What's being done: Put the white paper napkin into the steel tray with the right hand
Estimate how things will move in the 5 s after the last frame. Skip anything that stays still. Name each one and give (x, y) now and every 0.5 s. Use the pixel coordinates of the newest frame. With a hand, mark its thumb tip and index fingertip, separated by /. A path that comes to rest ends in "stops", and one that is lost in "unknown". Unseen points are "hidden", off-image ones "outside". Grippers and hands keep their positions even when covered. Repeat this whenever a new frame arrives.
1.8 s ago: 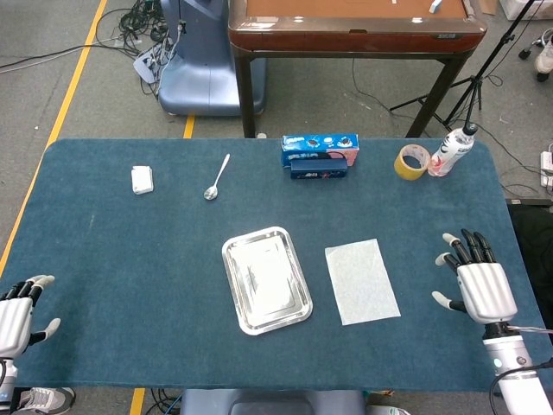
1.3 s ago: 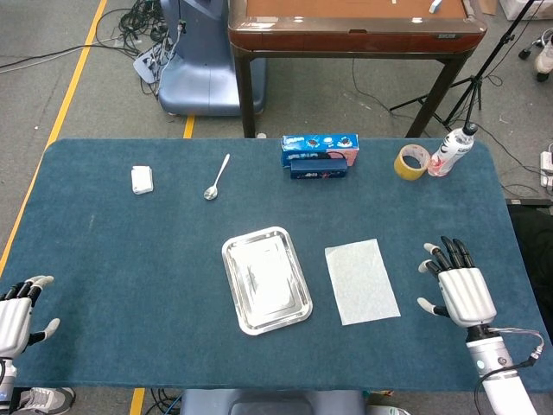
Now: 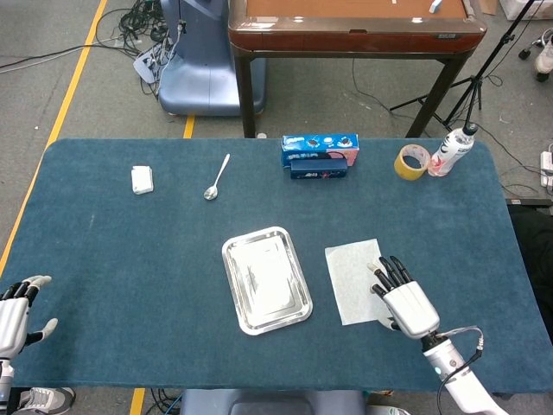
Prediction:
right robot hand: (379, 318)/(372, 290) (370, 325)/(363, 299) (370, 322)/(362, 300) (375, 319)/(365, 306) (369, 321)/(360, 313) (363, 323)/(355, 316) (366, 322)/(358, 315) (372, 321)/(364, 314) (384, 315)/(374, 306) (386, 324)/(374, 303) (378, 326)/(364, 303)

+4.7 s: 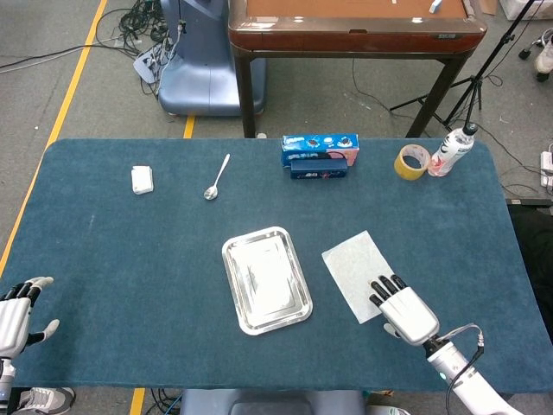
white paper napkin: (365, 277) (365, 277) (365, 277) (365, 277) (365, 277) (365, 277) (365, 277) (365, 275) (365, 274) (365, 271) (360, 261)
right robot hand: (385, 325)/(372, 302) (373, 326)/(359, 303) (369, 323)/(354, 302) (365, 322)/(352, 302) (365, 322)/(353, 303) (365, 321)/(355, 303) (365, 320)/(357, 304) (365, 317)/(357, 303) (364, 314)/(357, 302) (363, 309)/(357, 301) (360, 287)/(356, 279)

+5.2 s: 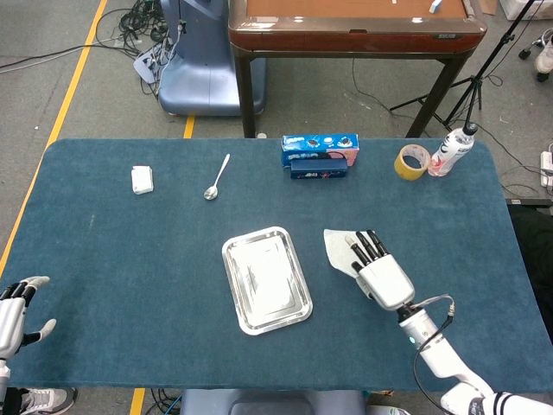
white paper napkin: (359, 258) (344, 246) (305, 252) (279, 262) (272, 270) (272, 274) stops
right robot hand: (359, 279)/(355, 272) (338, 268)/(332, 261) (300, 270)/(295, 265) (272, 282)/(267, 278) (265, 291)/(259, 286) (263, 297)/(258, 292) (261, 301)/(254, 291) (260, 306)/(247, 282) (271, 296)/(253, 264) (292, 294)/(281, 278) (303, 303)/(295, 294)

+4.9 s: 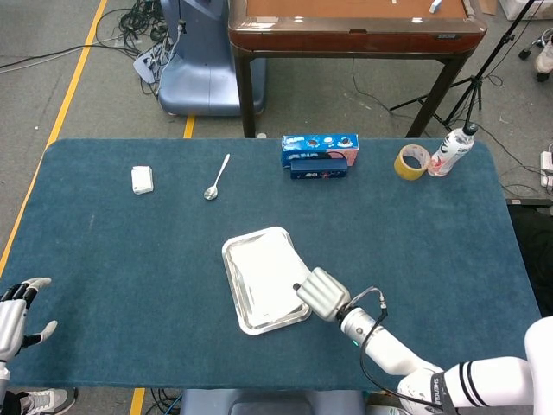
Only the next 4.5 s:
right robot hand: (304, 302)/(296, 292) (299, 307)/(291, 298) (295, 308)/(287, 299) (290, 310)/(282, 301) (286, 312)/(278, 304) (280, 315)/(272, 306) (278, 315)/(270, 306) (284, 304)/(274, 292) (346, 293)/(326, 265) (405, 295)/(400, 261)

